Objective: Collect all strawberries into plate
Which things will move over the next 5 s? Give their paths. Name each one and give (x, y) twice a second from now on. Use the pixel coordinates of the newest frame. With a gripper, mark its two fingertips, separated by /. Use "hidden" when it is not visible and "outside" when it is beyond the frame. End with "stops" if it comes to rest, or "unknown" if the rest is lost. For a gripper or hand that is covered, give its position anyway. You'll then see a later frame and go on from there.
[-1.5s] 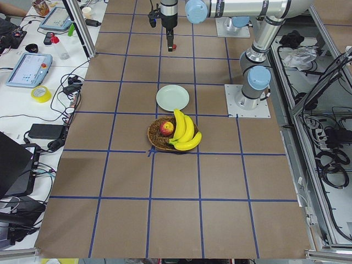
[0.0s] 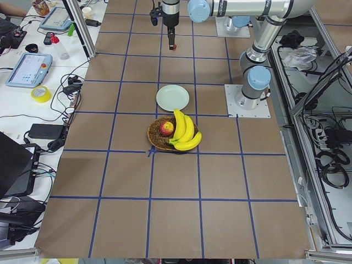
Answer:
red strawberry: (174, 47) (174, 47) (174, 47) (174, 47) hidden hidden hidden hidden hidden (177, 67) (177, 68)
robot's right gripper: outside outside outside (165, 11)/(163, 4) (171, 40)/(169, 33) (176, 50)/(173, 43) (174, 51)/(173, 46) (171, 49)/(171, 46) (173, 57)/(173, 54) (176, 70)/(176, 68) (173, 69)/(173, 63)

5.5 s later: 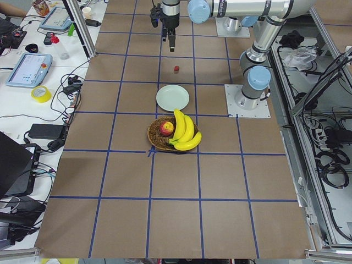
red strawberry: hidden hidden hidden hidden hidden hidden hidden (168, 45) (169, 49) (172, 57) (173, 63)
robot's right gripper: (164, 41)/(165, 33) (163, 23)/(164, 14) (168, 26)/(170, 18) (168, 30)/(172, 23) (169, 31)/(173, 25) (170, 30)/(172, 27) (167, 27)/(168, 25) (164, 34)/(164, 32) (174, 57)/(173, 55) (176, 65)/(175, 62) (172, 55)/(170, 49)

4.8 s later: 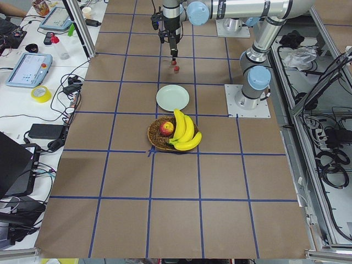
robot's right gripper: (174, 62)/(173, 58) (168, 35)/(166, 28) (167, 17)/(166, 10) (172, 23)/(170, 16) (174, 25)/(172, 18) (174, 26)/(173, 20) (173, 25)/(173, 22) (168, 28)/(169, 25) (171, 50)/(172, 47) (174, 62)/(175, 59) (175, 63)/(175, 60)

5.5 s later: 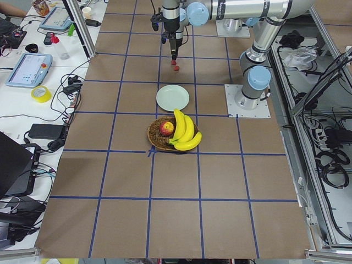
robot's left gripper: (173, 55)/(172, 44) (173, 54)/(172, 44) (173, 55)/(172, 44) (173, 55)/(172, 45) (173, 57)/(172, 46) (175, 60)/(172, 50) (179, 66)/(176, 57) (180, 72)/(177, 62) (180, 73)/(178, 65) (179, 70)/(178, 67) (173, 68)/(172, 65)
robot's right gripper: (174, 62)/(175, 59) (174, 62)/(175, 54) (170, 52)/(171, 44) (161, 17)/(162, 9) outside outside outside outside stops

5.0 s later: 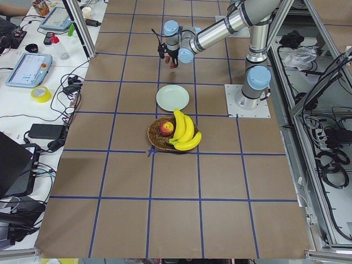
red strawberry: (174, 66) (172, 80) (171, 93) (168, 102) stops
red strawberry: (173, 63) hidden hidden hidden hidden hidden hidden (173, 63) (173, 64) (171, 65) (167, 69)
robot's left gripper: (173, 68)/(172, 65) (169, 79)/(168, 76) (172, 97)/(172, 94) (174, 102)/(173, 98) (170, 99)/(169, 88) (166, 81)/(165, 70) (168, 69)/(168, 58) (169, 67)/(170, 57) (171, 68)/(172, 59) (172, 66)/(173, 62) (168, 68)/(168, 64)

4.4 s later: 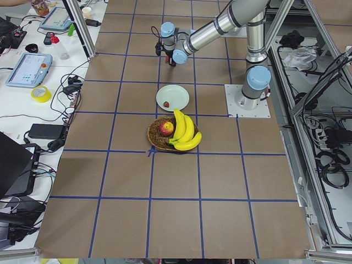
red strawberry: (172, 64) (168, 68) (165, 76) (169, 89) (175, 99) (178, 106) (177, 104) (176, 102) stops
robot's left gripper: (173, 66)/(173, 62) (169, 66)/(169, 63) (165, 79)/(164, 75) (172, 95)/(171, 91) (174, 102)/(174, 98) (169, 101)/(167, 91) (162, 80)/(160, 70) (161, 63)/(159, 52) (165, 62)/(164, 51) (167, 63)/(167, 54) (168, 62)/(168, 56)

